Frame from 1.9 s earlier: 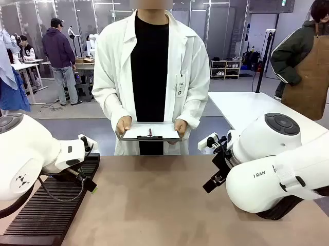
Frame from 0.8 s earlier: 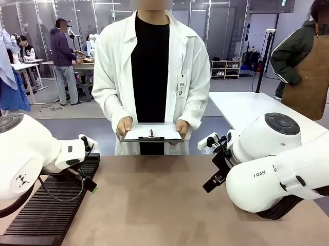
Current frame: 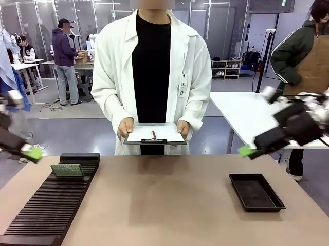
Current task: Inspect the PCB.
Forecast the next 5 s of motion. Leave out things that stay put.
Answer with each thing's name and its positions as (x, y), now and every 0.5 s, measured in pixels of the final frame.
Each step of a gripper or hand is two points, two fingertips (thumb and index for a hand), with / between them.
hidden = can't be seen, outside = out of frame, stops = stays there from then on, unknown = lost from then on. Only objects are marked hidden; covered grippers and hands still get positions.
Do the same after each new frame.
clipboard with paper: (155, 133) (155, 134) (155, 134) (154, 133) (156, 131) (160, 129) (160, 128) (159, 126) (158, 125) stops
pink pen: (154, 135) (155, 136) (154, 136) (154, 135) (155, 132) (159, 128) (159, 127) (158, 126) (157, 125) stops
hand on the left: (130, 131)/(127, 138) (131, 132)/(127, 138) (130, 132)/(127, 138) (130, 132)/(127, 138) (132, 128)/(128, 135) (135, 125)/(131, 132) (134, 125)/(131, 131) (133, 123)/(131, 130) (132, 122)/(131, 129) stops
hand on the right: (180, 132)/(177, 139) (180, 132)/(177, 140) (176, 129)/(176, 137) (171, 126)/(175, 135) (173, 124)/(177, 133) (176, 123)/(179, 131) (175, 122)/(178, 130) (174, 121)/(176, 129) (173, 120)/(174, 129) stops
robot's left gripper: (41, 158)/(40, 161) outside outside outside outside (17, 173)/(14, 162) (31, 178)/(35, 162) (30, 178)/(34, 161) (43, 172)/(49, 154) (50, 173)/(57, 156) (55, 176)/(61, 164)
robot's right gripper: (250, 158)/(242, 154) (309, 164)/(316, 150) outside stops

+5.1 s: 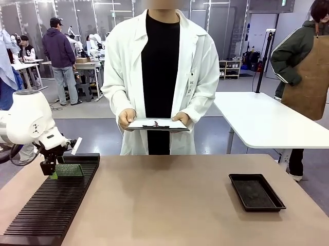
green circuit board: (67, 171) (67, 171) (67, 170) (67, 166) (66, 163) (76, 154) (88, 133) (95, 132) stops
clipboard with paper: (157, 124) (158, 124) (159, 126) (160, 124) (161, 123) (162, 122) (165, 123) (173, 125) (173, 126) (171, 120) (170, 117)
pink pen: (156, 124) (158, 124) (158, 126) (159, 124) (160, 123) (161, 122) (164, 123) (173, 126) (173, 128) (170, 120) (169, 116)
hand on the left: (131, 121)/(131, 128) (132, 121)/(132, 128) (132, 122)/(132, 130) (132, 122)/(132, 129) (133, 121)/(132, 128) (134, 121)/(133, 128) (134, 120)/(135, 125) (127, 122)/(135, 124) (109, 123)/(115, 128) (85, 114)/(85, 125) (89, 121)/(85, 127)
hand on the right: (173, 119)/(173, 129) (174, 119)/(173, 129) (174, 120)/(174, 130) (174, 119)/(174, 128) (175, 117)/(174, 127) (176, 116)/(177, 126) (181, 117)/(183, 126) (187, 118)/(191, 127) (186, 118)/(190, 127) (184, 115)/(183, 125) (182, 112)/(178, 122)
robot's left gripper: (57, 176)/(61, 168) (57, 178)/(59, 174) (58, 175)/(58, 174) (53, 169)/(53, 169) (52, 173)/(52, 173) (77, 167)/(77, 167) (93, 139)/(93, 139) (98, 138)/(98, 139) stops

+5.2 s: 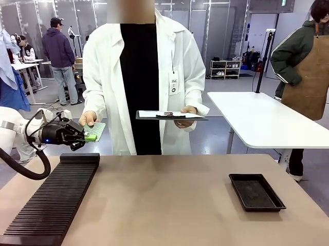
green circuit board: (93, 132) (96, 129) (111, 119) (145, 103) (167, 96) (172, 95) (177, 94) (176, 96) (180, 94) (201, 90) (219, 101)
clipboard with paper: (170, 115) (170, 118) (172, 123) (173, 126) (172, 120) (174, 121) (176, 121) (175, 121) (177, 120) (184, 121) (190, 124)
pink pen: (169, 114) (169, 117) (171, 123) (173, 126) (172, 120) (174, 121) (176, 121) (175, 120) (176, 120) (182, 122) (189, 124)
hand on the left: (91, 125)/(85, 128) (94, 122)/(87, 126) (108, 113)/(103, 118) (138, 99)/(139, 105) (156, 93)/(160, 97) (161, 92)/(164, 94) (166, 91)/(168, 91) (165, 92)/(166, 92) (168, 89)/(170, 92) (186, 87)/(189, 92) (204, 100)/(206, 106)
hand on the right: (181, 111)/(176, 121) (182, 113)/(177, 123) (184, 116)/(183, 126) (186, 118)/(188, 126) (186, 115)/(187, 125) (189, 115)/(190, 125) (191, 115)/(194, 125) (190, 115)/(194, 124) (191, 115)/(195, 124) (196, 115)/(200, 124) (200, 117)/(203, 126)
robot's left gripper: (97, 138)/(97, 139) (95, 132)/(96, 144) (95, 131)/(96, 145) (93, 128)/(95, 146) (90, 133)/(91, 151) (66, 135)/(69, 154) outside/(10, 169) outside stops

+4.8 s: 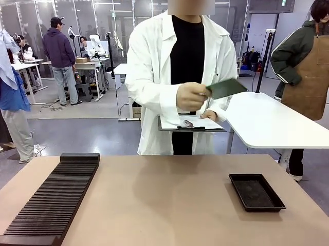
green circuit board: (225, 89) (210, 119) (200, 124) (200, 122) (204, 121) (205, 122) (202, 123) stops
clipboard with paper: (190, 123) (190, 125) (186, 127) (186, 128) (189, 128) (190, 129) (189, 130) (188, 130) stops
pink pen: (189, 124) (189, 125) (185, 127) (186, 128) stops
hand on the left: (208, 89)/(211, 94) (198, 116)/(198, 122) (192, 120)/(191, 128) (191, 118)/(191, 125) (196, 117)/(194, 125) (197, 118)/(195, 125) (193, 119)/(192, 126) (192, 116)/(190, 125) stops
hand on the right: (201, 117)/(205, 125) (199, 117)/(201, 129) (198, 120)/(198, 130) (202, 120)/(200, 131) (205, 120)/(203, 131) (207, 121)/(204, 132) (206, 122)/(203, 133) (204, 122)/(201, 133) (204, 121)/(201, 132) stops
robot's right gripper: outside outside (325, 156)/outside (269, 136)/(268, 104) (228, 138)/(227, 106) (200, 133)/(199, 111) (193, 126)/(193, 119) (191, 124)/(191, 123) stops

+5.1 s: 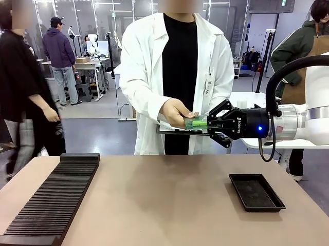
green circuit board: (200, 122) (200, 122) (200, 122) (208, 129) (228, 146) (248, 163) (258, 175) (254, 179) (253, 182) (253, 190) (254, 193)
clipboard with paper: (188, 127) (184, 128) (181, 128) (181, 127) (180, 123) (179, 119) (180, 116) (180, 116) (173, 120) (173, 121) (168, 122)
pink pen: (188, 129) (184, 129) (180, 128) (178, 123) (177, 109) (176, 96) (177, 91) (176, 97) (162, 102) (151, 105) (148, 105)
hand on the left: (194, 116)/(191, 125) (185, 106)/(182, 129) (172, 106)/(176, 132) (168, 107)/(176, 128) (172, 99)/(177, 114) (175, 91)/(177, 100) (178, 89)/(180, 94) (176, 95)/(181, 99) (163, 99)/(167, 105) (153, 101)/(156, 107) (150, 101)/(154, 107)
hand on the right: (203, 119)/(200, 130) (197, 117)/(196, 128) (193, 116)/(194, 127) (193, 116)/(193, 126) (193, 114)/(192, 125) (193, 113)/(190, 123) (193, 112)/(189, 122) (191, 111)/(187, 122) (182, 112)/(181, 125) (181, 112)/(180, 125) (178, 114)/(178, 126)
robot's right gripper: (192, 125)/(192, 124) (192, 125)/(192, 124) (192, 125)/(192, 124) (192, 125)/(192, 124) (220, 140)/(219, 139) (253, 169)/(252, 169) (252, 184)/(252, 184) (251, 188)/(250, 187) (251, 192)/(247, 188) (258, 194)/(243, 183) (265, 194)/(246, 183)

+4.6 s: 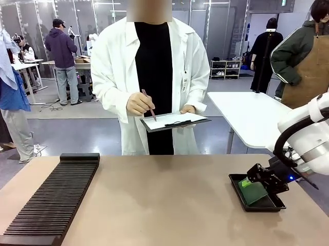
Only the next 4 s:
clipboard with paper: (173, 121) (167, 122) (161, 123) (160, 125) (162, 127) (165, 129) (168, 126) (171, 122) (174, 119)
pink pen: (149, 105) (148, 105) (147, 104) (147, 103) (146, 102) (146, 101) (152, 105) (160, 109) (166, 113)
hand on the left: (151, 101)/(154, 108) (150, 102)/(154, 107) (149, 102)/(153, 107) (149, 102)/(152, 106) (149, 100)/(152, 105) (149, 99)/(151, 104) (155, 103)/(156, 108) (163, 109)/(162, 114) (170, 114)/(167, 119)
hand on the right: (181, 112)/(180, 125) (177, 114)/(177, 126) (173, 116)/(174, 127) (172, 117)/(174, 127) (174, 118)/(176, 127) (175, 118)/(177, 128) (178, 117)/(178, 125) (182, 114)/(179, 122) (185, 113)/(180, 120)
robot's right gripper: (259, 194)/(243, 183) (268, 194)/(247, 183) (272, 192)/(250, 181) (272, 192)/(250, 181) (272, 192)/(250, 181) (277, 186)/(255, 172) (309, 184)/(296, 158) outside outside

